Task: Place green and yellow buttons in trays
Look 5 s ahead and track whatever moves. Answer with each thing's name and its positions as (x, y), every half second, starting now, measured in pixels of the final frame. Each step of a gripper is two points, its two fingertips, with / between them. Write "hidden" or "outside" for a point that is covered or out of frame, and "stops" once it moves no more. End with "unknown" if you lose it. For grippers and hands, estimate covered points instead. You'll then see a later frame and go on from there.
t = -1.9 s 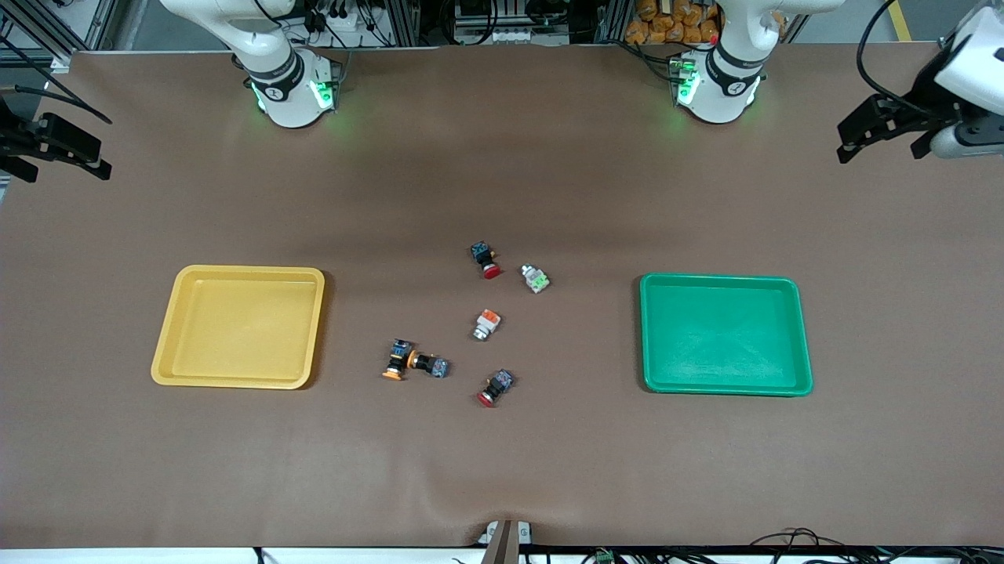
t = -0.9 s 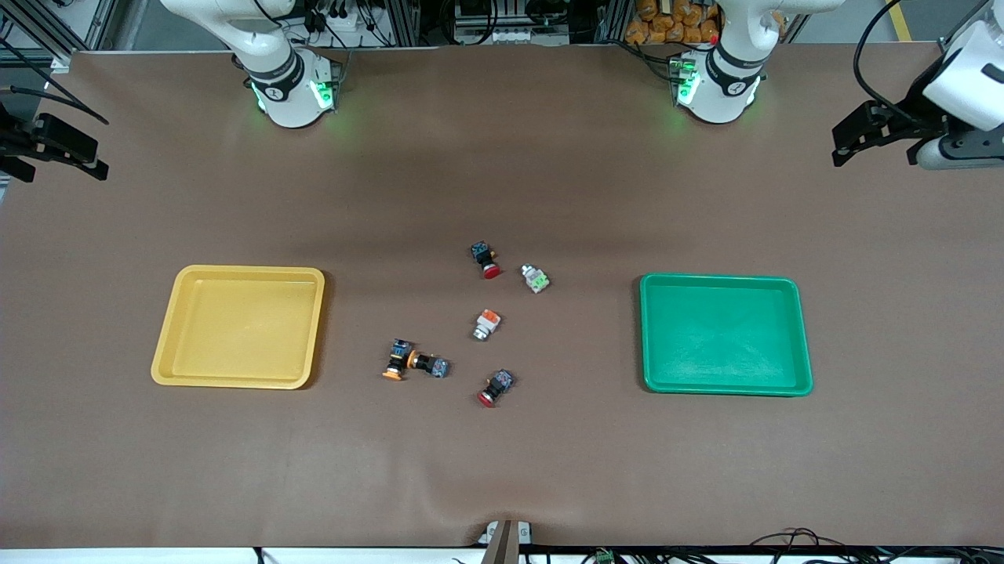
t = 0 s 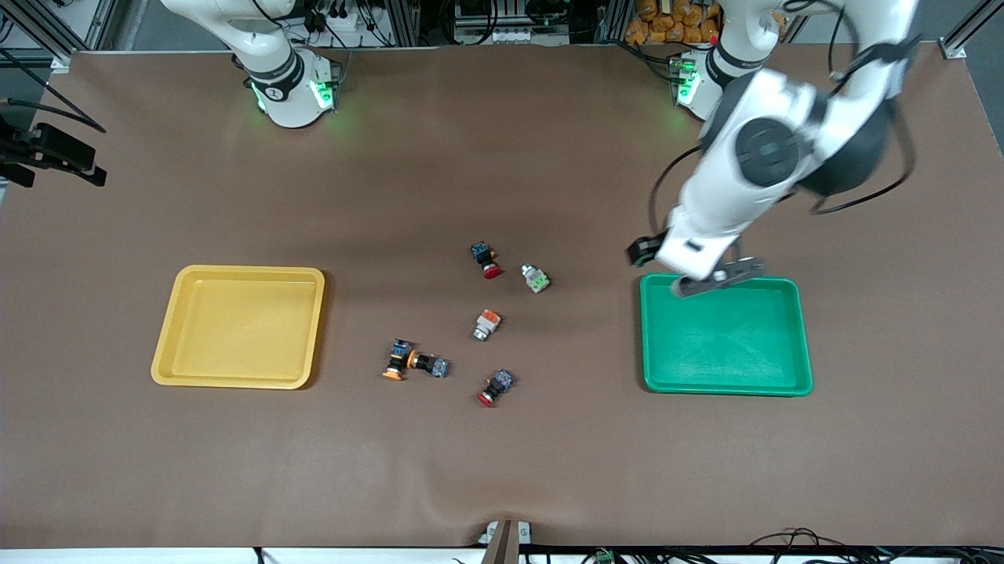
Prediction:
white button with green block: (535, 279) (535, 279) hidden hidden hidden hidden hidden hidden hidden (769, 336) (765, 336)
yellow-capped black button: (397, 360) (397, 360) (397, 360) (397, 360) (397, 360) (397, 360) (397, 360) (397, 360) (397, 360) (390, 360) (375, 359)
robot's left gripper: (641, 264)/(690, 250) (566, 273)/(608, 255) (527, 285)/(564, 264) (519, 282)/(553, 260) (517, 283)/(547, 259) (526, 282)/(543, 269) (567, 303)/(581, 292) (693, 316)/(712, 306) (756, 328)/(773, 321) (750, 340)/(780, 331) (675, 344)/(714, 326)
robot's right gripper: (36, 181)/(102, 179) (42, 192)/(106, 192) (67, 228)/(127, 228) (96, 272)/(150, 273) (160, 315)/(205, 317) (236, 347)/(278, 359) (309, 368)/(344, 388) (358, 367)/(391, 382) (367, 370)/(398, 385) (376, 367)/(406, 381) (375, 372)/(390, 380)

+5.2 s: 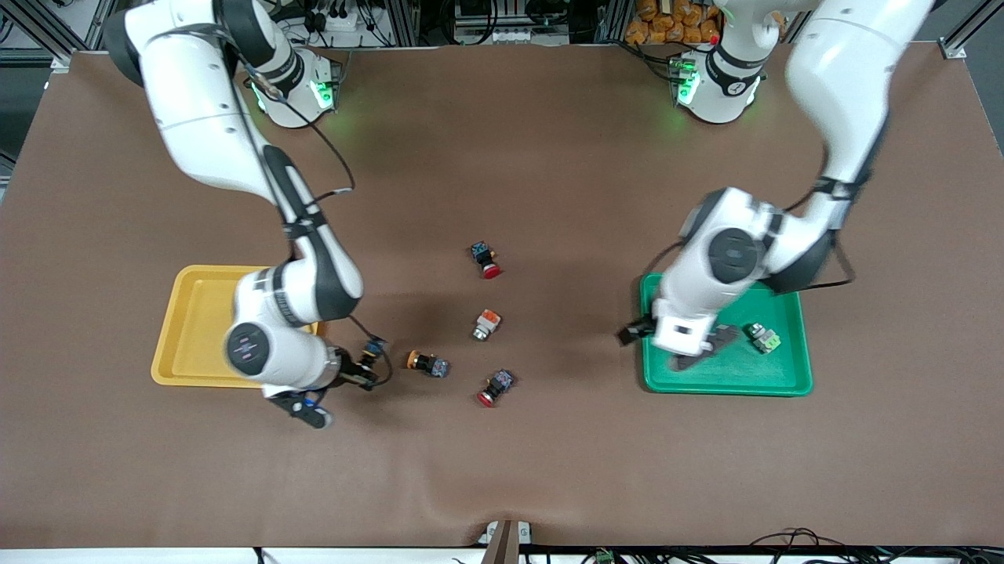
yellow-capped black button: (369, 359) (299, 347) (229, 335) (225, 333) (223, 331) (221, 329) hidden hidden (221, 329) stops
robot's left gripper: (629, 341)/(666, 319) (539, 339)/(574, 316) (498, 354)/(526, 327) (482, 345)/(505, 315) (479, 342)/(502, 312) (478, 337)/(496, 315) (481, 348)/(499, 327) (531, 376)/(549, 352) (616, 354)/(637, 333) (689, 337)/(713, 320) (690, 342)/(715, 326)
robot's right gripper: (357, 369)/(372, 377) (272, 363)/(290, 369) (224, 353)/(241, 355) (199, 346)/(220, 346) (201, 345)/(234, 344) (225, 343)/(260, 348) (265, 343)/(300, 356) (332, 350)/(357, 382) (394, 350)/(403, 391) (426, 338)/(431, 379) (425, 340)/(431, 376)

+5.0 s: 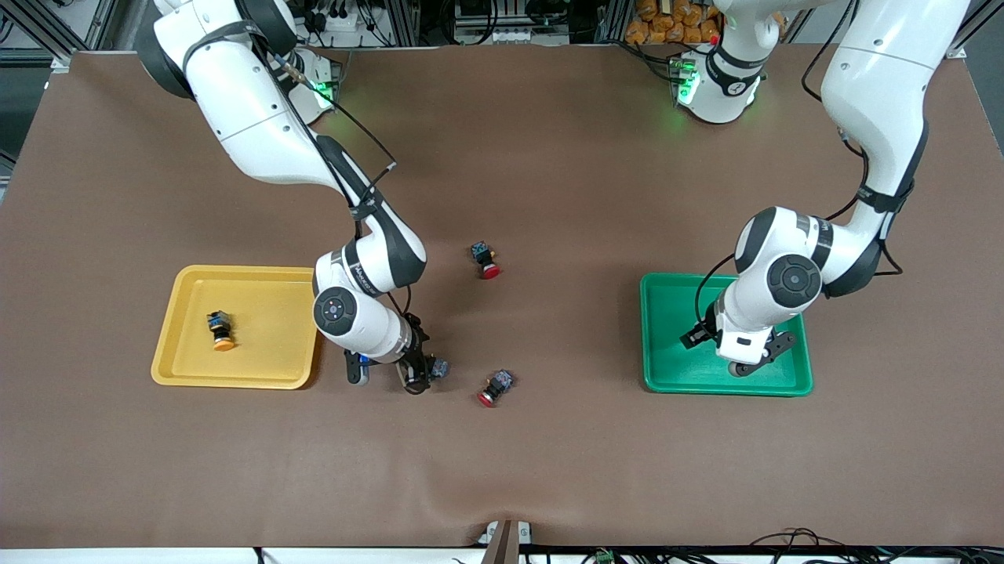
yellow-capped black button: (428, 363) (410, 358) (348, 353) (277, 337) (270, 332) stops
robot's left gripper: (691, 341)/(716, 325) (683, 357)/(717, 335) (712, 379)/(750, 356) (781, 353)/(838, 336) (807, 327)/(864, 310) (876, 245)/(939, 231) (857, 204)/(921, 195) (851, 179)/(918, 173) (825, 177)/(893, 174) (816, 174)/(884, 171) (816, 173)/(885, 170)
robot's right gripper: (425, 340)/(431, 377) (414, 352)/(420, 369) (340, 349)/(352, 363) (271, 335)/(286, 344) (253, 330)/(274, 339) (240, 363)/(280, 374) (168, 362)/(215, 372) (76, 257)/(141, 261) (46, 187)/(115, 186) (50, 177)/(119, 170) (53, 179)/(122, 171)

